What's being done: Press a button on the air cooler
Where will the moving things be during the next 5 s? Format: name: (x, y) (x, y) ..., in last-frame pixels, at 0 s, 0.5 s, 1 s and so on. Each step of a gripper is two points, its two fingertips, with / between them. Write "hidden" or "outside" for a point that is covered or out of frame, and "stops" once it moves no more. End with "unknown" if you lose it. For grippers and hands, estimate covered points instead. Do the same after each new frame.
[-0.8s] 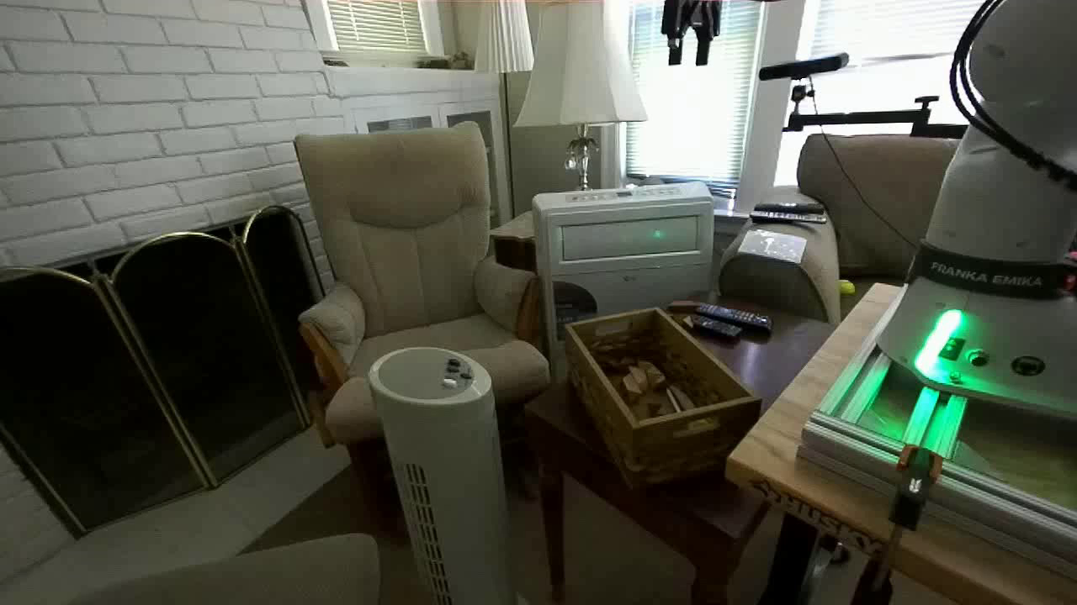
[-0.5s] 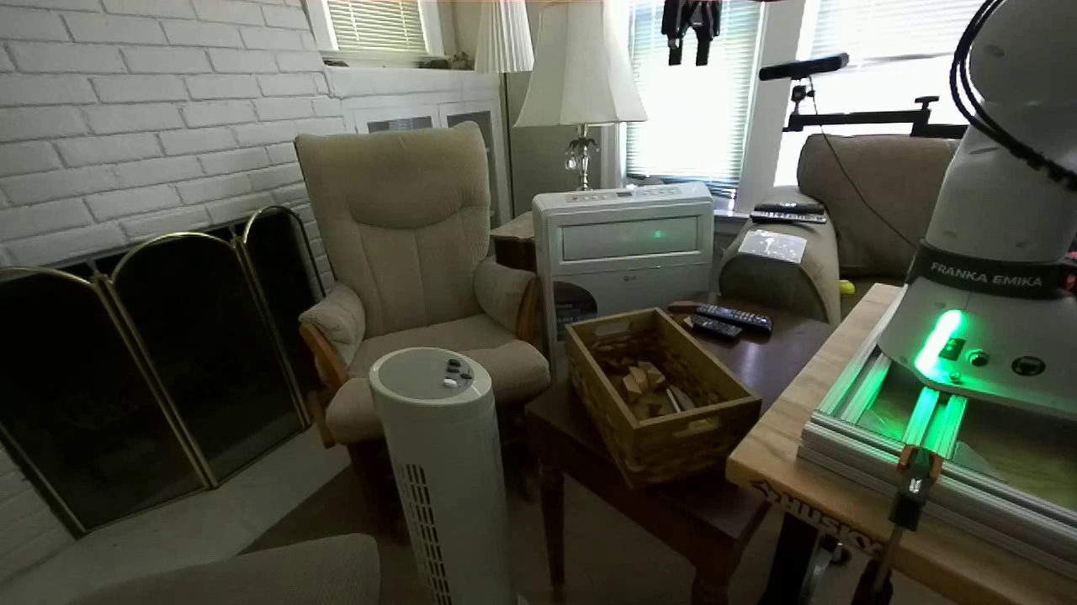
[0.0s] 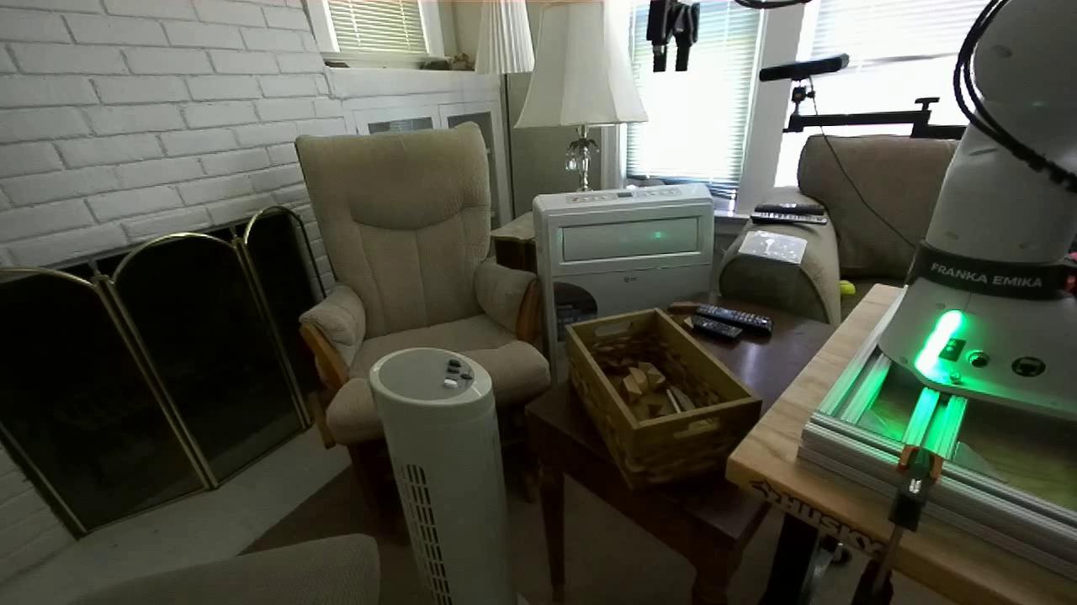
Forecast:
gripper: (680, 70)/(659, 71) (617, 102)/(611, 108) (579, 140)/(588, 154) (574, 143)/(585, 157) (519, 200)/(538, 217) (493, 262)/(503, 272) (491, 299)/(491, 300) (487, 317)/(487, 317) (485, 319)/(485, 319) (481, 341)/(481, 341) (470, 362)/(470, 362)

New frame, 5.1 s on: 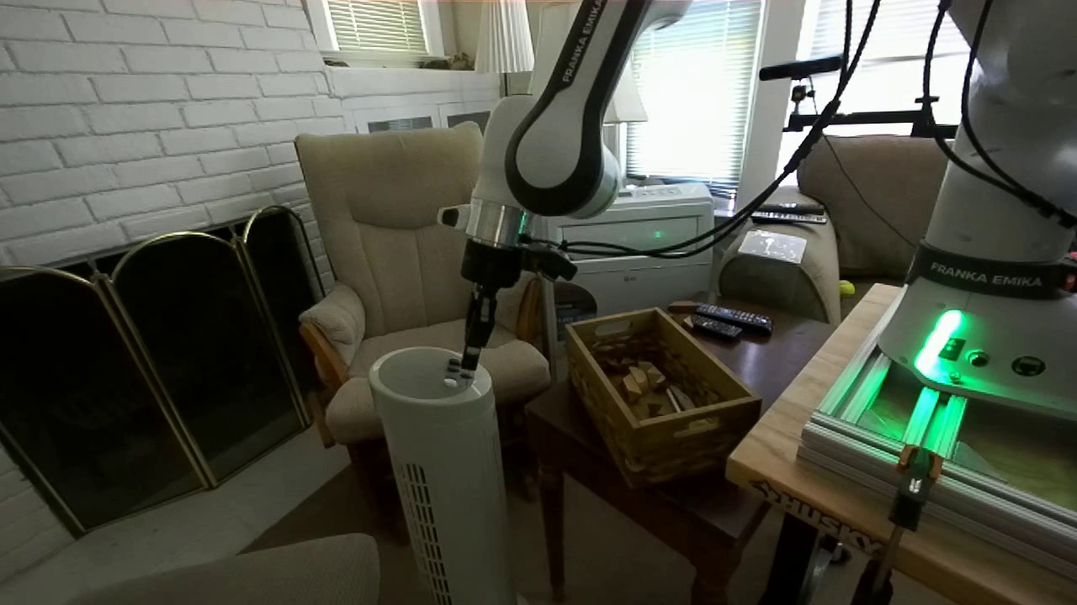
gripper: (469, 367)/(469, 368) (467, 372)/(467, 372) (469, 373)/(469, 373) (469, 375)/(469, 375) (465, 376)/(465, 376) (460, 382)/(460, 382) (469, 373)/(469, 374) (503, 330)/(503, 331) (532, 290)/(532, 299) (538, 281)/(537, 303) (538, 276)/(533, 301)

